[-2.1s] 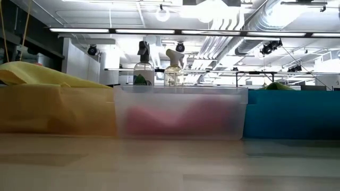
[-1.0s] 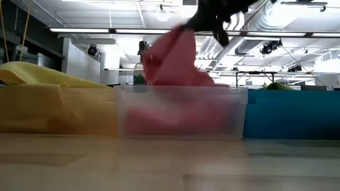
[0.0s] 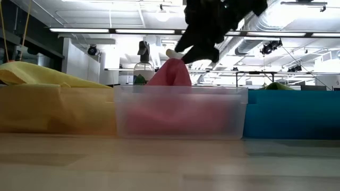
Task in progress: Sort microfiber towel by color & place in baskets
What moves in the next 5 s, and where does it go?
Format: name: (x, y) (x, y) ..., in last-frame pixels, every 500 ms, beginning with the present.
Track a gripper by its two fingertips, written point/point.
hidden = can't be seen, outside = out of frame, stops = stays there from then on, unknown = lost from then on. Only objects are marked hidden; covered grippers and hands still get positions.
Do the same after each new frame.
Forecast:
pink microfiber towel: (176, 94) (176, 97) (176, 97) (176, 98) (175, 101) (175, 103) (175, 107) stops
green waffle-weave towel: hidden hidden hidden hidden hidden (268, 37) (278, 52) (294, 79) (303, 94) stops
robot's left gripper: outside outside (149, 1)/outside (149, 0)/outside outside outside outside outside outside outside outside
robot's right gripper: (178, 51)/(183, 62) (282, 45)/(276, 61) outside outside outside outside (273, 17)/(273, 17) (298, 86)/(298, 86) (304, 81)/(312, 87) (290, 48)/(304, 56) (286, 96)/(304, 104)

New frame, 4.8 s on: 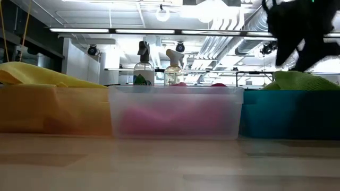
green microfiber towel: hidden hidden hidden hidden hidden hidden hidden (44, 77) (167, 31) (265, 25) (293, 54)
robot's left gripper: outside outside outside outside outside outside outside outside outside outside (266, 8)/(266, 8)
robot's right gripper: (276, 66)/(291, 77) (288, 71)/(304, 82) (254, 28)/(266, 41) (243, 38)/(254, 48) (239, 41)/(250, 50) (243, 45)/(253, 53) (246, 47)/(256, 55) (247, 39)/(252, 50) outside outside outside

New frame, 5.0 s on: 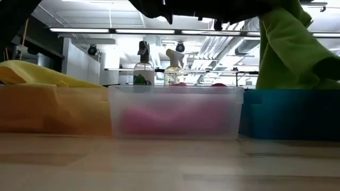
green waffle-weave towel: (309, 98) (310, 100) (310, 101) (310, 101) (310, 101) (317, 102) (321, 103) stops
green microfiber towel: (293, 54) (299, 73) (288, 78) (280, 78) (275, 79) (293, 89) (306, 89) (307, 85) stops
robot's left gripper: (266, 8)/(266, 8) (269, 64)/(269, 64) (250, 101)/(252, 100) (234, 60)/(239, 52) (167, 26)/(169, 17) (136, 2)/outside outside outside (106, 17)/(106, 17) (96, 30)/(96, 30) (92, 25)/(92, 25)
robot's right gripper: outside outside outside outside/(243, 7) (253, 51)/(259, 59) (280, 109)/(280, 109) (284, 98)/(284, 98) (258, 48)/(258, 48) (227, 35)/(227, 35) (214, 29)/(214, 30) (218, 27)/(218, 27)

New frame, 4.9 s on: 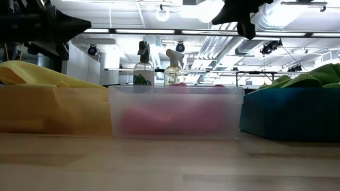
robot's left gripper: (92, 26)/(92, 26) (93, 28)/(93, 28) (93, 30)/(93, 30) (93, 30)/(93, 30) (90, 32)/(90, 32) (89, 36)/(89, 36) stops
robot's right gripper: (214, 24)/(214, 24) (238, 31)/(238, 31) (257, 24)/(257, 24) (264, 23)/(264, 23) (269, 73)/(269, 73) (271, 51)/(271, 51) (267, 47)/(267, 47) stops

